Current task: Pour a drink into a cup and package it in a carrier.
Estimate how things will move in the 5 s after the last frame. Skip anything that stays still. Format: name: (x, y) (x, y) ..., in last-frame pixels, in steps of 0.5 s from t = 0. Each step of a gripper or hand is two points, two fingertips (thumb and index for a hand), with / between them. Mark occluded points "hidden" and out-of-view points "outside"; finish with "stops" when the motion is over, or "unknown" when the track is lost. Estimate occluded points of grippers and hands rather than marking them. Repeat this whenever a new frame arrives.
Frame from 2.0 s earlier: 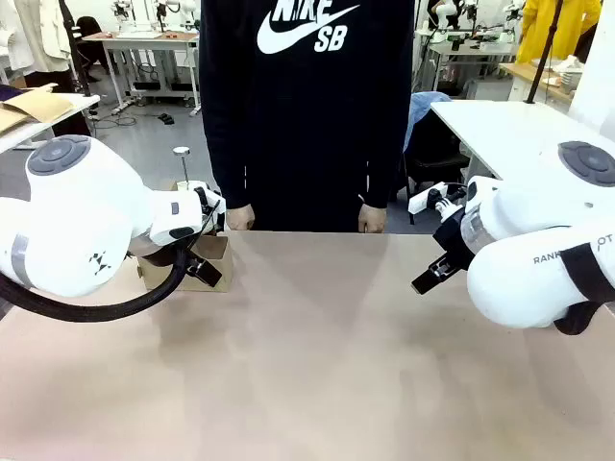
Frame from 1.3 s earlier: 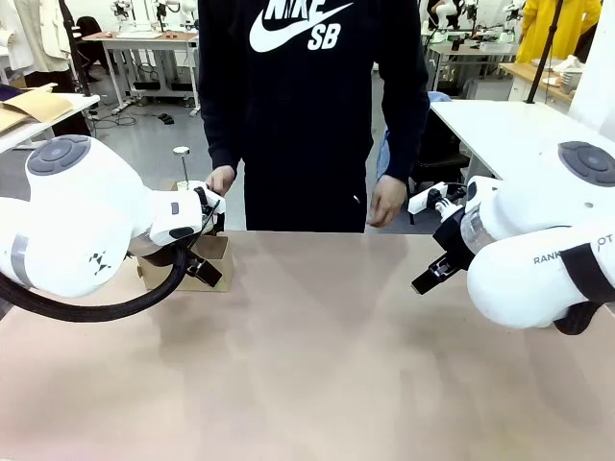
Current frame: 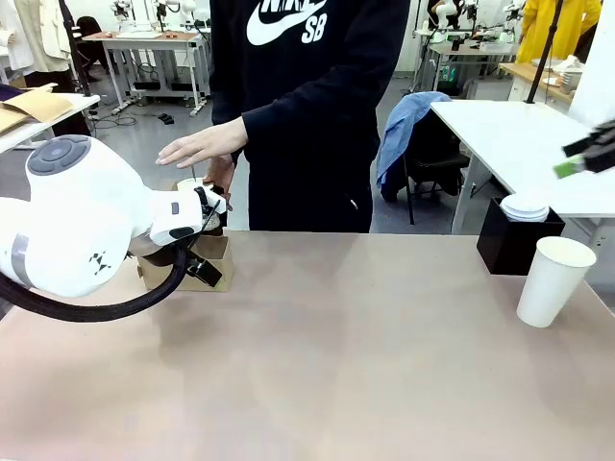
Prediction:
white paper cup: (553, 280) (553, 280) (553, 280) (553, 280) (553, 280) (552, 280) (548, 280) (544, 281) (540, 282) (537, 284) (530, 252)
glass French press: (203, 212) (203, 212) (203, 212) (203, 212) (203, 212) (203, 212) (203, 212) (204, 211) (207, 208) (209, 206) (201, 136)
hand on the right: (180, 159)/(158, 157) (182, 163)/(159, 160) (183, 166)/(160, 164) (184, 169)/(160, 167) (187, 174)/(163, 173) (190, 177)/(167, 177) (191, 179)/(170, 178) (193, 173)/(172, 176) (195, 162)/(175, 173) (196, 151)/(177, 169) (191, 85)/(173, 88)
robot's right gripper: (563, 155)/(553, 171) outside outside outside (606, 259)/(613, 283) (574, 265)/(578, 287) (559, 266)/(563, 288) (539, 270)/(544, 292) (521, 272)/(526, 293) (518, 273)/(522, 292) (525, 252)/(523, 268)

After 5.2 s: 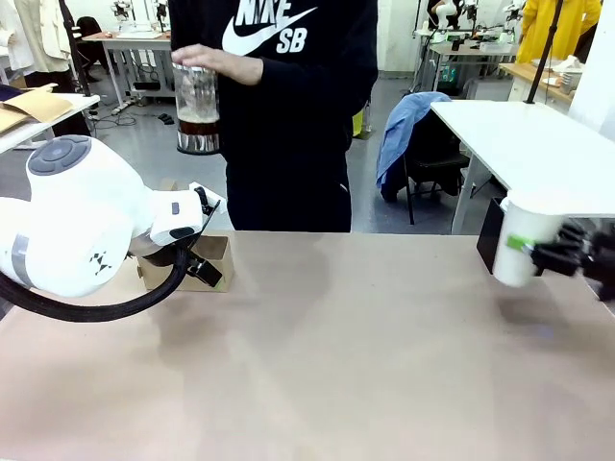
white paper cup: (528, 239) (439, 200) (386, 197) stops
glass French press: (198, 109) (202, 114) (233, 123) (293, 128) (339, 142) (347, 145) (351, 142) (352, 146) (352, 155) (300, 158) (227, 196)
hand on the left: outside outside (217, 87)/(216, 104) (280, 91)/(276, 109) (340, 104)/(330, 119) (364, 110)/(354, 122) (376, 109)/(366, 121) (366, 110)/(357, 126) (344, 111)/(337, 134) (284, 123)/(280, 146) (223, 155)/(215, 170)
hand on the right: (189, 59)/(172, 56) (195, 60)/(177, 57) (233, 70)/(214, 67) (299, 79)/(292, 79) (346, 101)/(361, 107) (364, 110)/(386, 125) (373, 113)/(393, 133) (364, 114)/(384, 127) (345, 113)/(366, 112) (285, 97)/(292, 108) (229, 130)/(219, 154)
robot's right gripper: (514, 224)/(506, 238) (419, 174)/(401, 181) (382, 192)/(364, 200) stops

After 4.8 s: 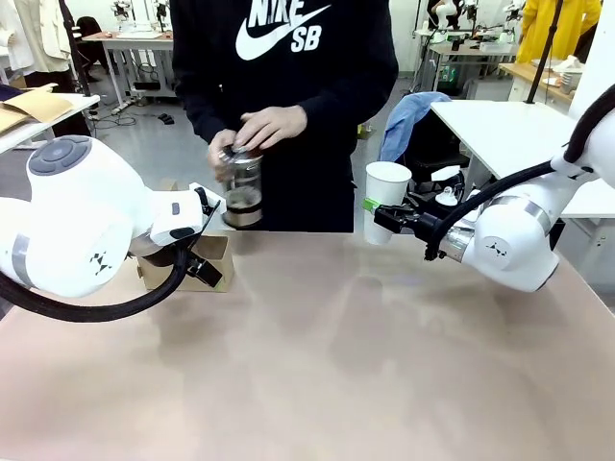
glass French press: (241, 187) (207, 209) (193, 217) stops
white plastic lid: hidden hidden hidden hidden hidden (448, 105) (402, 154) (388, 172) stops
hand on the left: (234, 147)/(225, 163) (206, 167)/(199, 180) (214, 190)/(208, 199) (245, 213)/(238, 221) (282, 220)/(278, 234) (329, 201)/(333, 235) (359, 190)/(367, 236) (366, 189)/(373, 234) (328, 202)/(330, 232) (262, 223)/(254, 232) (197, 195)/(189, 204)
hand on the right: (242, 117)/(235, 144) (209, 148)/(194, 170) (278, 166)/(270, 183) (415, 174)/(422, 188) (480, 162)/(501, 175) (437, 118)/(468, 135) (390, 145)/(394, 161) (370, 164)/(372, 182) (367, 177)/(373, 194) (371, 196)/(378, 207) (354, 215)/(354, 224)

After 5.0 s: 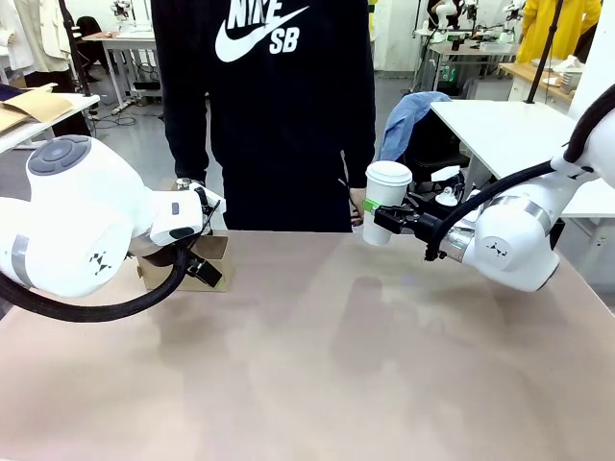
white paper cup: (385, 201) (385, 201) (398, 162) (415, 113) (422, 104) stops
glass French press: (193, 217) (193, 217) (214, 209) (281, 188) (369, 172) (421, 138) hidden (474, 100) hidden hidden hidden
white plastic lid: (388, 173) (388, 173) (404, 125) (421, 64) (429, 51) stops
hand on the left: (197, 195)/(189, 204) (192, 182)/(181, 189) (215, 169)/(205, 177) (273, 151)/(269, 167) (354, 139)/(356, 161) (401, 107)/(405, 126) (423, 86)/(428, 102) outside outside outside outside
hand on the right: (354, 215)/(354, 224) (356, 222)/(360, 230) (369, 219)/(367, 228) (389, 207)/(382, 216) outside outside outside outside outside outside outside
robot's left gripper: (217, 285)/(186, 263) (217, 285)/(186, 263) (217, 285)/(186, 263) (217, 285)/(186, 263) (217, 285)/(186, 263) (217, 285)/(186, 263) (217, 284)/(185, 263) (189, 232)/(149, 216) (184, 182)/(137, 176) (200, 189)/(154, 188) (185, 202)/(173, 202)
robot's right gripper: (382, 195)/(364, 203) (382, 195)/(364, 203) (393, 158)/(375, 164) (409, 100)/(392, 105) (416, 95)/(398, 99) stops

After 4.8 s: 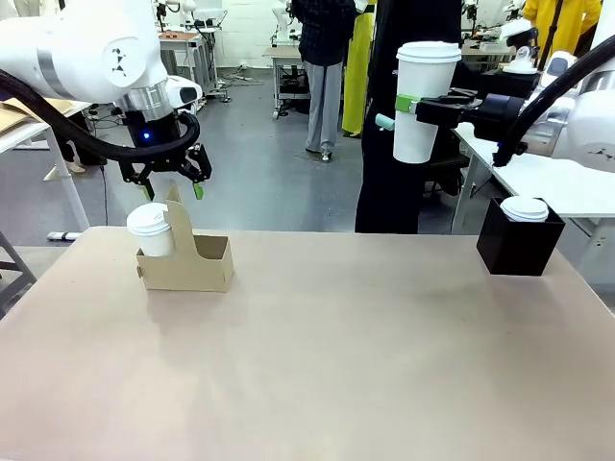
white paper cup: (423, 104) (423, 104) (423, 104) (423, 104) (423, 104) (423, 104) (423, 104) (423, 104) (422, 104) (421, 106) (409, 132)
white plastic lid: (430, 51) (430, 51) (430, 51) (430, 51) (430, 51) (430, 51) (430, 51) (430, 51) (429, 52) (427, 54) (414, 84)
cardboard cup carrier: (184, 251) (184, 251) (184, 251) (184, 251) (184, 240) (242, 262) (297, 293) (314, 310) (320, 318) stops
white lidded coffee cup: (157, 241) (157, 241) (157, 241) (157, 241) (155, 227) (210, 247) (266, 278) (285, 297) (292, 306) stops
hand on the left: outside outside outside outside (395, 178)/(402, 184) (422, 172)/(429, 176) stops
robot's left gripper: (196, 199)/(159, 199) (190, 200)/(169, 200) (180, 201)/(176, 201) (176, 202)/(176, 202) (175, 189)/(174, 189) (229, 191)/(227, 191) (299, 233)/(298, 233) (327, 268)/(326, 268) (330, 266)/(328, 266) (348, 259)/(307, 258) (340, 225)/(287, 222)
robot's right gripper: (415, 96)/(397, 100) (415, 96)/(397, 100) (415, 96)/(397, 100) (415, 96)/(397, 100) (415, 95)/(397, 100) (415, 95)/(398, 99) (415, 95)/(397, 100) (415, 95)/(397, 100) (415, 95)/(397, 100) (415, 95)/(397, 100) (399, 124)/(387, 130)

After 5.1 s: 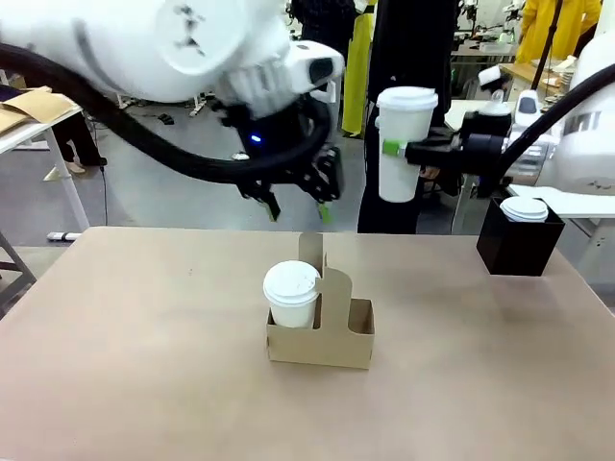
white paper cup: (404, 145) (396, 211) (396, 216) (382, 230) (367, 244) (361, 263) (358, 279) (356, 294) (355, 304) (356, 308) (357, 309)
white plastic lid: (407, 98) (400, 170) (401, 176) (387, 191) (373, 206) (364, 225) (359, 242) (356, 260) (356, 273) (356, 278) (357, 279)
hand on the left: (423, 174)/(430, 179) (427, 174)/(432, 179) (430, 170)/(425, 176) (390, 173)/(384, 178) (350, 176)/(343, 180) (277, 176)/(274, 181) (287, 183)/(284, 188) (288, 207)/(285, 212) (258, 225)/(252, 230) (248, 228)/(242, 233) (247, 228)/(240, 232)
hand on the right: outside outside outside outside (401, 154)/(400, 160) (383, 168)/(386, 174) (379, 198)/(383, 204) (390, 209)/(394, 216) (371, 220)/(373, 226) (364, 226)/(369, 232) (364, 229)/(371, 233)
robot's left gripper: (327, 219)/(282, 216) (232, 221)/(201, 206) (230, 241)/(203, 221) (201, 254)/(180, 234) (159, 261)/(149, 236) stops
robot's right gripper: (392, 138)/(383, 146) (379, 201)/(382, 217) (378, 205)/(382, 222) (366, 213)/(373, 232) (344, 232)/(355, 254) (336, 252)/(350, 275) (333, 269)/(348, 292) (331, 286)/(348, 308) (331, 298)/(350, 321) (338, 290)/(360, 320) (370, 276)/(390, 305)

